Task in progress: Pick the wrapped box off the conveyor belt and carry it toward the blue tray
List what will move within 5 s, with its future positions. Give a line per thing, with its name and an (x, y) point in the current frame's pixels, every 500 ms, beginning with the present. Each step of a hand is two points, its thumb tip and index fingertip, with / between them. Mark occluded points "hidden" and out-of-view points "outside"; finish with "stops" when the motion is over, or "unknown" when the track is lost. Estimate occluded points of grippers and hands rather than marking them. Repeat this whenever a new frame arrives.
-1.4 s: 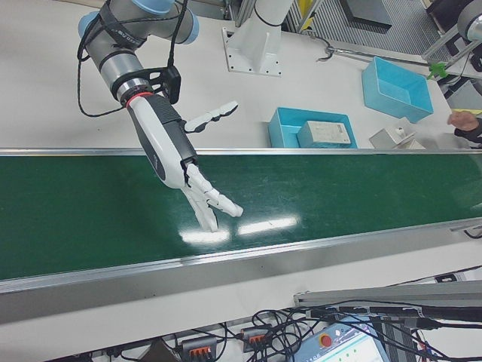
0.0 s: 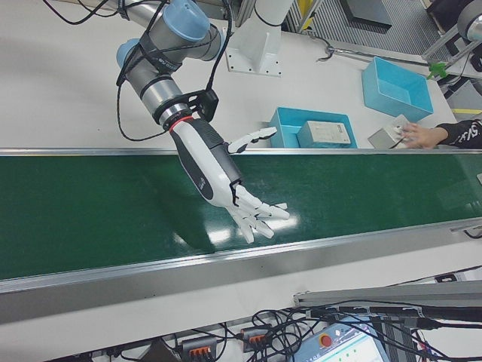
plastic-wrapped white box: (480, 179) (479, 180) (477, 181) (474, 181) (471, 181) (468, 179) (464, 178) (460, 178) (456, 177) (450, 177) (444, 177)
empty blue tray: (397, 90) (398, 89) (398, 89) (398, 89) (398, 89) (398, 89) (376, 89) (338, 90) (300, 90) stops
reacher tool with green handle: (383, 58) (383, 58) (383, 58) (393, 56) (410, 54) (431, 72) (421, 86) (389, 90) (357, 93) (369, 86) (380, 80)
white carton: (392, 137) (423, 141) (454, 145) (465, 146) stops
white five-fingered robot hand: (276, 130)/(288, 216) (275, 128)/(288, 215) (274, 125)/(288, 214) (274, 127)/(287, 214) (274, 132)/(287, 212) (273, 133)/(288, 212) (276, 134)/(293, 210) (281, 135)/(298, 206) (285, 137)/(304, 203) (280, 133)/(298, 211) (274, 130)/(293, 219)
human hand: (406, 125)/(401, 134) outside outside outside (468, 77)/(467, 72) outside outside outside (430, 91)/(420, 106) (438, 88)/(432, 103) (445, 85)/(444, 99)

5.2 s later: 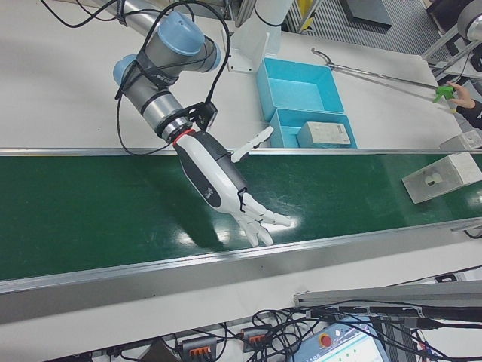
plastic-wrapped white box: (442, 177) (433, 178) (424, 178) (415, 179) (401, 179) (390, 180) (380, 180) (372, 180) (366, 180) (351, 181) (336, 182)
white five-fingered robot hand: (272, 128)/(291, 222) (265, 133)/(282, 222) (258, 137)/(273, 222) (252, 142)/(264, 222) (249, 135)/(262, 222) (250, 136)/(262, 222) (251, 139)/(263, 223) (252, 141)/(263, 225) (250, 142)/(260, 227) (250, 142)/(261, 225) (249, 143)/(261, 223)

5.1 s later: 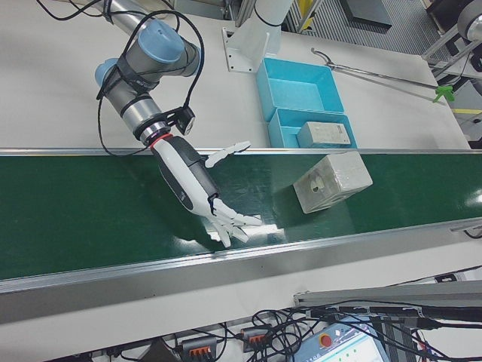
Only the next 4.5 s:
plastic-wrapped white box: (333, 182) (320, 182) (308, 183) (294, 183) (278, 184) (265, 179) (254, 170) (243, 161) (264, 139) (308, 107)
white five-fingered robot hand: (249, 143)/(261, 222) (248, 144)/(260, 225) (248, 145)/(258, 227) (247, 145)/(257, 227) (248, 145)/(257, 227) (249, 141)/(258, 219) (250, 134)/(258, 207) (252, 127)/(258, 194) (278, 108)/(283, 166) (321, 80)/(326, 127)

